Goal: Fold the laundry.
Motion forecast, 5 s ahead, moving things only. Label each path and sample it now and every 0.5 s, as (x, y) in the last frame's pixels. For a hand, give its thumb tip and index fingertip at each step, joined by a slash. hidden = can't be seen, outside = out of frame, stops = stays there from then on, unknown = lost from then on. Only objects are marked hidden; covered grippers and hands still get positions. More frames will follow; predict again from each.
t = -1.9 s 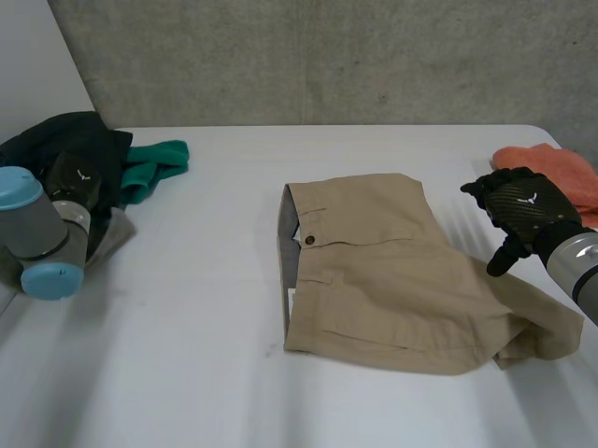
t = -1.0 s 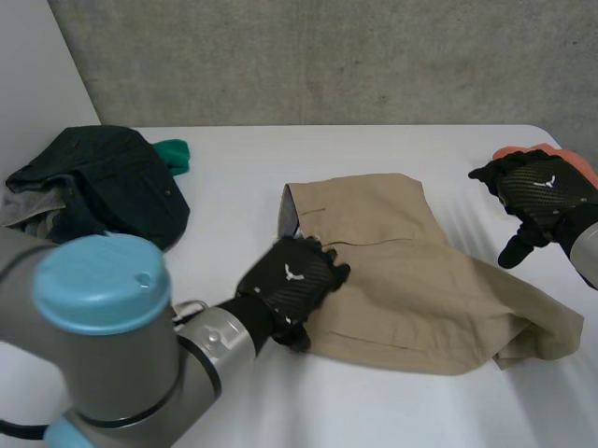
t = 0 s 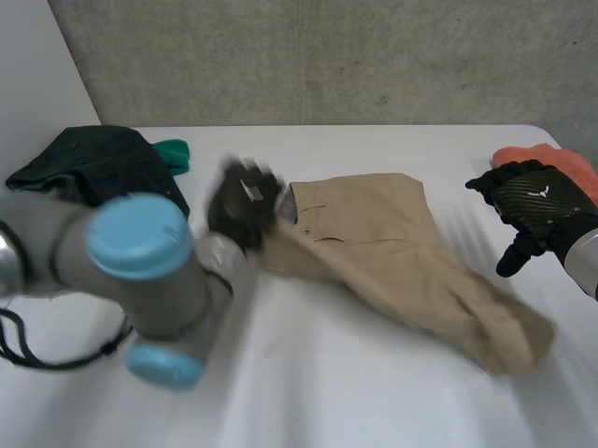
khaki shorts: (400, 261) (365, 279) (344, 292) (346, 292) (354, 284) (359, 282) (367, 270) (351, 194) (334, 186) (338, 238) (341, 245)
left robot hand: (269, 229)/(282, 187) (337, 232)/(372, 153) (286, 299)/(321, 200) (254, 400)/(281, 321) (257, 339)/(291, 263) (273, 401)/(313, 319) (275, 381)/(305, 309) outside outside (221, 105)/(223, 8) (251, 334)/(274, 243)
right robot hand: (501, 273)/(466, 185) (499, 264)/(460, 177) (486, 282)/(428, 208) (468, 295)/(425, 259) (486, 250)/(456, 218) (488, 258)/(459, 225) (489, 256)/(462, 222) outside outside (462, 160)/(448, 79) (480, 262)/(440, 209)

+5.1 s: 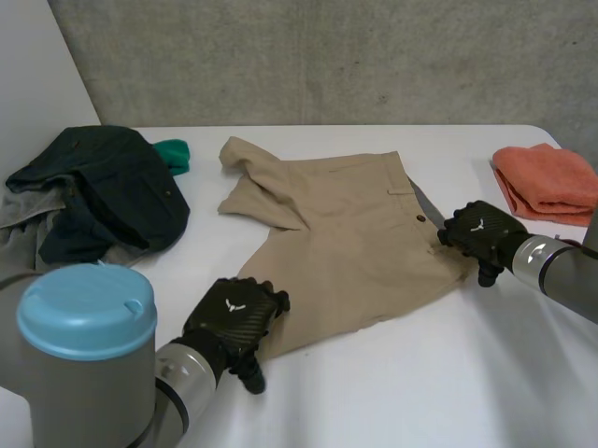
khaki shorts: (341, 245) (343, 245) (361, 249) (379, 261) (379, 240) (378, 234) (399, 241) (387, 257) (389, 259) stops
left robot hand: (258, 389)/(286, 301) (258, 353)/(278, 295) (257, 317)/(280, 258) (270, 233)/(290, 181) (283, 190)/(306, 115) (274, 194)/(301, 105) (259, 187)/(280, 90) (262, 174)/(278, 68) (367, 222)/(395, 131) (334, 287)/(353, 212) (362, 219)/(417, 112)
right robot hand: (485, 283)/(441, 237) (474, 264)/(446, 236) (497, 272)/(468, 242) (521, 257)/(494, 225) (499, 211)/(480, 149) (497, 262)/(472, 199) (459, 255)/(429, 204) (353, 287)/(298, 236) (448, 234)/(430, 153) (435, 283)/(406, 217) (428, 289)/(397, 206)

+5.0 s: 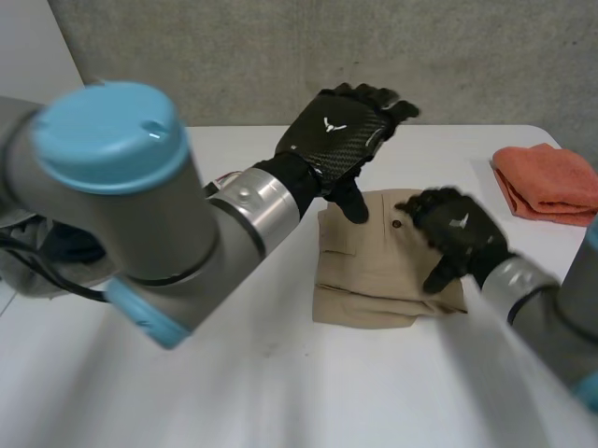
khaki shorts: (389, 261) (389, 251) (391, 214) (398, 231) (433, 135) (548, 128) (555, 168) (556, 175) stops
dark navy shorts: (103, 191) (103, 191) (103, 191) (103, 191) (103, 191) (103, 191) (103, 191) (103, 191) (112, 188) (221, 230) (355, 285)
left robot hand: (362, 219)/(417, 112) (367, 236)/(432, 122) (369, 240)/(440, 122) (361, 238)/(429, 120) (368, 217)/(442, 91) (373, 205)/(450, 68) (379, 193)/(458, 45) (157, 149)/(185, 80) (144, 147)/(155, 109) (211, 167)/(232, 99) (282, 189)/(316, 79)
right robot hand: (428, 289)/(397, 206) (414, 279)/(395, 213) (409, 227)/(400, 163) (427, 254)/(411, 191) (465, 119)/(458, 77) (585, 107)/(591, 62) outside (453, 230)/(409, 149) (470, 271)/(422, 193) (472, 284)/(428, 201) (471, 287)/(431, 198)

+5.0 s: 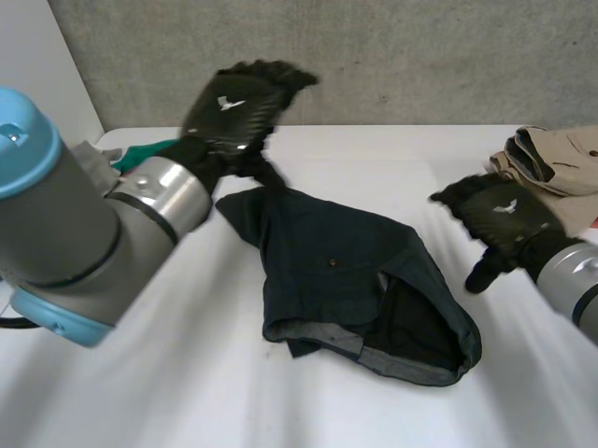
dark navy shorts: (355, 285) (348, 229) (341, 173) (335, 152) (332, 184) (329, 215) (326, 231) (326, 226) (341, 280) (355, 282) (348, 249)
left robot hand: (282, 189)/(316, 79) (235, 132)/(263, 51) (189, 76)/(209, 22) (174, 66)/(193, 25) (208, 127)/(232, 76) (241, 188)/(270, 126) (256, 282)/(282, 221) (236, 322)/(259, 272) (201, 429)/(245, 366) (243, 263)/(264, 213) (254, 189)/(265, 130)
right robot hand: (471, 287)/(431, 198) (482, 193)/(450, 124) (493, 99)/(470, 49) (497, 72)/(476, 30) (489, 148)/(462, 94) (480, 223)/(448, 158) (463, 271)/(434, 217) (456, 270)/(433, 231) (505, 327)/(466, 283) (509, 275)/(470, 238) (443, 198)/(426, 142)

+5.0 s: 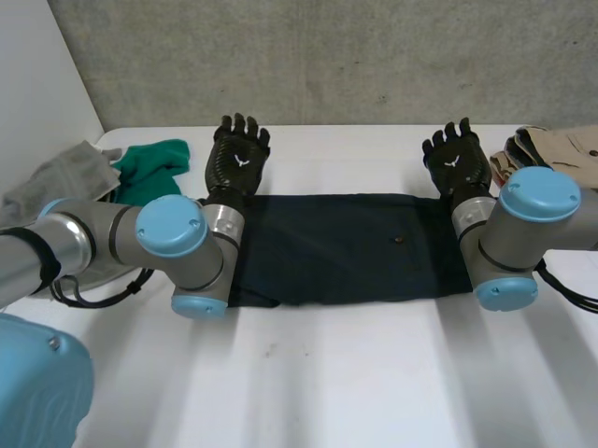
khaki shorts: (556, 175) (556, 175) (556, 175) (556, 175) (556, 175) (556, 175) (556, 175) (556, 175) (556, 179) (557, 187) (556, 191)
dark navy shorts: (348, 249) (370, 255) (373, 261) (347, 268) (338, 271) (337, 273) (334, 263) (357, 201) (464, 136) (564, 145) (568, 153)
left robot hand: (254, 189)/(265, 130) (240, 201)/(260, 121) (247, 209)/(273, 120) (286, 210)/(314, 130) (295, 263)/(321, 194) (302, 254)/(345, 178) (335, 245)/(405, 138) (332, 228)/(399, 115) (340, 206)/(403, 82) (349, 209)/(416, 84) (298, 212)/(355, 104)
right robot hand: (443, 198)/(426, 142) (499, 217)/(478, 172) (501, 229)/(479, 179) (422, 230)/(404, 150) (408, 262)/(378, 189) (394, 303)/(357, 228) (365, 324)/(335, 256) (392, 214)/(373, 167) (437, 117)/(419, 67) outside outside

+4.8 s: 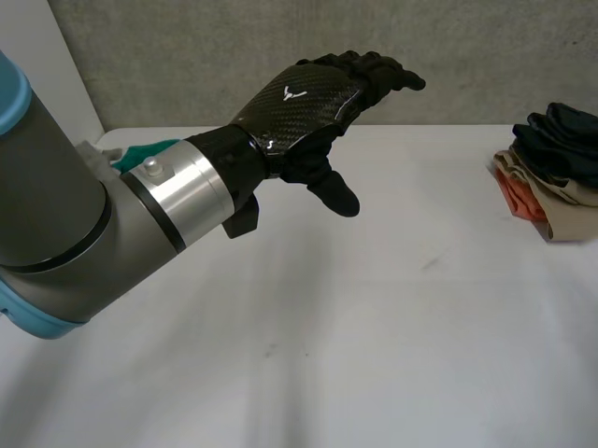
dark navy shorts: (568, 147) (569, 162) (570, 177) stops
gray towel: (68, 227) (70, 227) (71, 227) (102, 199) (133, 172) (163, 145) (312, 255) (323, 276) (314, 250) (297, 205) (308, 218)
left robot hand: (354, 212)/(423, 85) (213, 213)/(253, 133) (71, 215)/(82, 181) (99, 178)/(108, 139) (126, 141)/(135, 98) (154, 105)/(161, 56) (310, 210)/(330, 141) (325, 256)/(357, 193) (291, 206)/(314, 150) (224, 98)/(226, 37) (217, 161)/(214, 98)
right robot hand: outside outside (437, 281)/(394, 203) (447, 275)/(407, 196) (457, 270)/(419, 189) (466, 264)/(432, 183) (484, 269)/(454, 186) (470, 300)/(432, 228) (461, 275)/(430, 218) (458, 215)/(444, 173) (459, 236)/(441, 195)

